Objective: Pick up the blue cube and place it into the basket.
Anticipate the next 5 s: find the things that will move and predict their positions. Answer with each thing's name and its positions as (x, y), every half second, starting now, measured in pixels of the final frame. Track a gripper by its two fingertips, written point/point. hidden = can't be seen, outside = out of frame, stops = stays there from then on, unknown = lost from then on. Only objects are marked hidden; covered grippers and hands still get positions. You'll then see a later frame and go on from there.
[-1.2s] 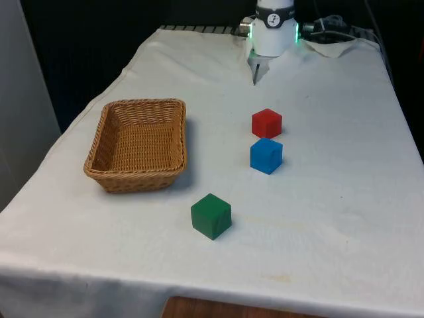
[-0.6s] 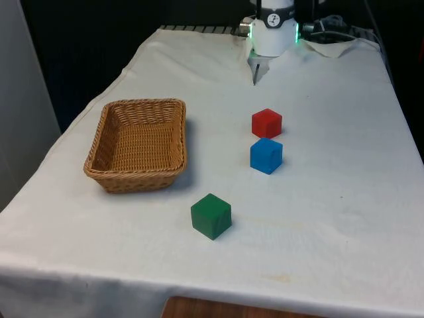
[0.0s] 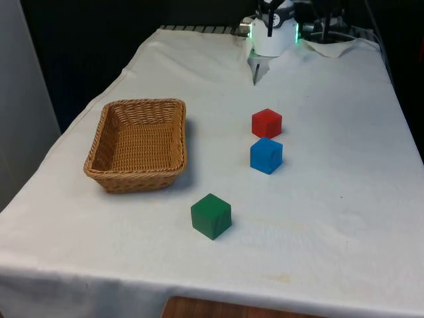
blue cube: (266, 156) (266, 156) (266, 156) (266, 156) (266, 156) (266, 156) (266, 156) (263, 147) (260, 139) (250, 119) (228, 107)
black two-finger gripper: (270, 36)/(325, 40) (268, 60)/(321, 65) (261, 85)/(311, 92) (244, 114)/(291, 122) (240, 133)/(285, 142) (239, 150)/(283, 160) (242, 152)/(282, 161) (244, 146)/(277, 154) (244, 139)/(272, 146) (234, 119)/(262, 127) (212, 107)/(240, 114)

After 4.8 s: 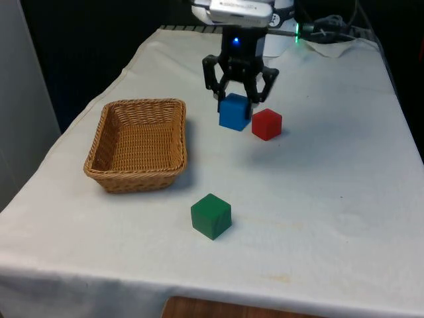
blue cube: (235, 112) (217, 99) (195, 94) (177, 94) (153, 98) (134, 113) (132, 130) (131, 138) (131, 142) stops
black two-finger gripper: (219, 112)/(248, 119) (201, 99)/(229, 107) (178, 94)/(206, 102) (160, 93)/(189, 102) (137, 97)/(164, 106) (117, 112)/(144, 122) (116, 128)/(143, 138) (114, 135)/(141, 145) (109, 131)/(146, 143) (106, 120)/(147, 133) (105, 104)/(147, 116)

